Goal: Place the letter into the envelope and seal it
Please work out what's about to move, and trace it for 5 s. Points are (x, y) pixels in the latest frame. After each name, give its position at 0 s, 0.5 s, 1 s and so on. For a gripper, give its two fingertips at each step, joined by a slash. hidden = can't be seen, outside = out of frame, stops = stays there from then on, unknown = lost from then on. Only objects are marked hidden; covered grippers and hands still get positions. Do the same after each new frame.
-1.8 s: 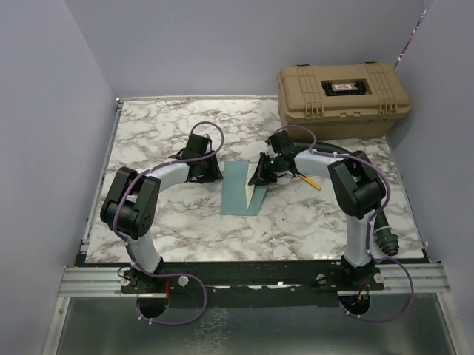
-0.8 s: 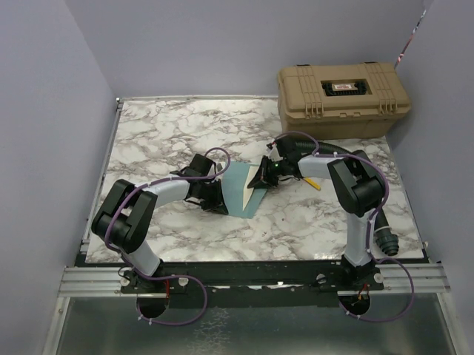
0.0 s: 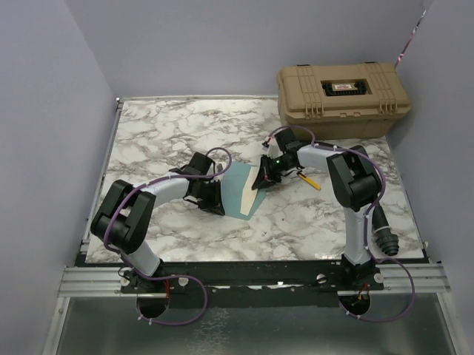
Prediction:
robot's left gripper: (223, 213)/(224, 213) (222, 213)/(223, 213) (223, 213)/(223, 213) (223, 213)/(223, 213) (221, 201)/(232, 200) (216, 173)/(231, 172) (221, 176)/(229, 176) (223, 176)/(228, 176) (226, 176)/(230, 176) (227, 176)/(234, 176) (228, 175)/(235, 176)
robot's right gripper: (253, 188)/(253, 188) (252, 189)/(252, 189) (246, 189)/(246, 189) (245, 184)/(255, 187) (260, 180)/(267, 182) (263, 170)/(270, 173) (263, 175)/(268, 177) (263, 175)/(263, 175) (259, 174)/(260, 174) (258, 175)/(258, 175) (253, 172)/(255, 173)

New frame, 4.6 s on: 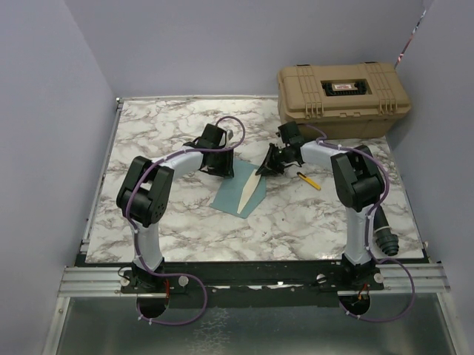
robot's left gripper: (227, 176)/(234, 176) (228, 175)/(234, 175) (229, 175)/(234, 175) (229, 175)/(234, 175) (229, 175)/(234, 175) (230, 175)/(235, 175) (230, 174)/(236, 174) (225, 179)/(235, 178) (229, 179)/(234, 179) (229, 179)/(234, 178) (222, 185)/(232, 184)
robot's right gripper: (256, 174)/(256, 174) (253, 171)/(258, 173) (258, 172)/(265, 175) (260, 174)/(265, 176) (260, 174)/(265, 176) (255, 170)/(260, 173) (258, 168)/(263, 171) (256, 182)/(259, 184) (253, 180)/(255, 181) (251, 178)/(254, 180) (255, 184)/(260, 187)

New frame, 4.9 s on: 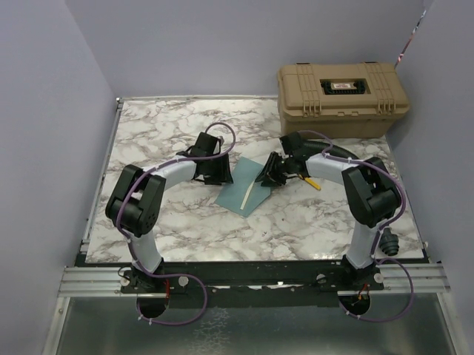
robot's left gripper: (223, 183)/(233, 182) (223, 192)/(229, 191) (223, 193)/(228, 192) (224, 197)/(228, 196) (224, 200)/(228, 198) (224, 199)/(228, 197) (222, 202)/(227, 198) (218, 197)/(224, 195) (218, 189)/(224, 188) (204, 173)/(214, 170) (185, 161)/(207, 154)
robot's right gripper: (256, 181)/(261, 184) (245, 195)/(248, 196) (243, 196)/(244, 197) (246, 197)/(253, 201) (243, 200)/(251, 204) (239, 202)/(246, 206) (253, 192)/(261, 196) (265, 192)/(274, 196) (264, 185)/(266, 186) (295, 166)/(311, 170) (340, 185)/(355, 196)

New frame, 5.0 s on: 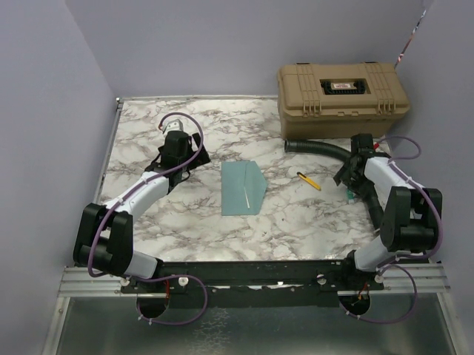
green and white glue stick: (349, 193) (347, 193) (336, 182) (323, 169) (294, 141) (290, 139) (287, 142) (280, 152) (274, 156) (272, 159) (267, 164)
robot's left gripper: (185, 161)/(207, 154) (191, 157)/(212, 150) (196, 161)/(216, 154) (223, 162)/(241, 159) (267, 149)/(280, 150) (285, 150)/(291, 150) (290, 151)/(290, 151) (277, 163)/(278, 164) (272, 164)/(272, 165) (271, 167)/(271, 168) (259, 174)/(260, 175)
robot's right gripper: (340, 185)/(355, 196) (341, 188)/(353, 196) (345, 192)/(348, 193) (325, 164)/(327, 166) (294, 137)/(295, 138) (288, 136)/(289, 137) (286, 134)/(290, 138) (280, 140)/(289, 145) (278, 148)/(283, 150) (277, 153)/(279, 154) (288, 147)/(289, 149)

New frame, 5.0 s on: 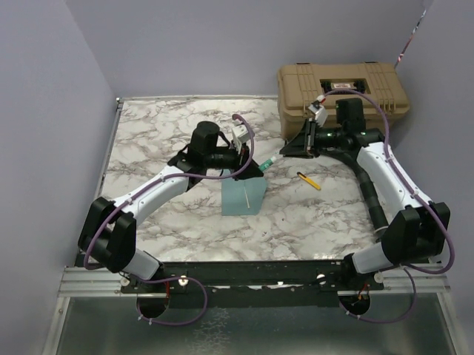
green and white glue stick: (267, 163) (253, 170) (252, 163) (252, 161) (254, 154) (261, 137) (263, 134) (263, 136) (263, 138) (262, 133) (259, 128)
robot's left gripper: (263, 171)/(263, 172) (250, 177)/(251, 178) (249, 172)/(250, 173) (249, 170)/(250, 171) (251, 165)/(252, 166) (263, 144)/(264, 145) (267, 139)/(267, 139) (262, 137)/(268, 138) (262, 139)/(266, 139) (265, 137)/(265, 137) (259, 124)/(260, 124)
robot's right gripper: (283, 152)/(284, 153) (304, 147)/(306, 148) (325, 174)/(329, 175) (321, 176)/(330, 180) (318, 154)/(332, 160) (276, 122)/(283, 126) (264, 120)/(268, 123) (263, 124)/(264, 125) (260, 130)/(261, 130) (259, 129)/(265, 131) (257, 137)/(262, 136)

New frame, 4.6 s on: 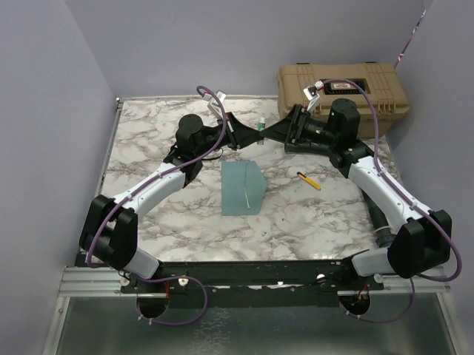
green and white glue stick: (261, 131) (258, 127) (255, 124) (252, 122) (249, 122) (246, 121) (244, 120) (242, 118) (241, 114) (238, 107) (237, 105)
robot's left gripper: (263, 133)/(263, 133) (259, 123)/(259, 123) (257, 122)/(258, 121) (250, 121)/(256, 119) (256, 126)/(257, 126) (247, 114)/(248, 113) (245, 112)/(245, 111) (244, 112)/(245, 111) (244, 107)/(244, 107) (242, 102)/(242, 102) (239, 98)/(239, 98)
robot's right gripper: (260, 133)/(267, 134) (254, 135)/(259, 134) (253, 130)/(254, 130) (252, 139)/(253, 139) (250, 140)/(255, 138) (247, 130)/(256, 124) (245, 123)/(254, 117) (245, 125)/(246, 124) (247, 123)/(247, 123) (256, 105)/(251, 113) (246, 122)/(256, 106)

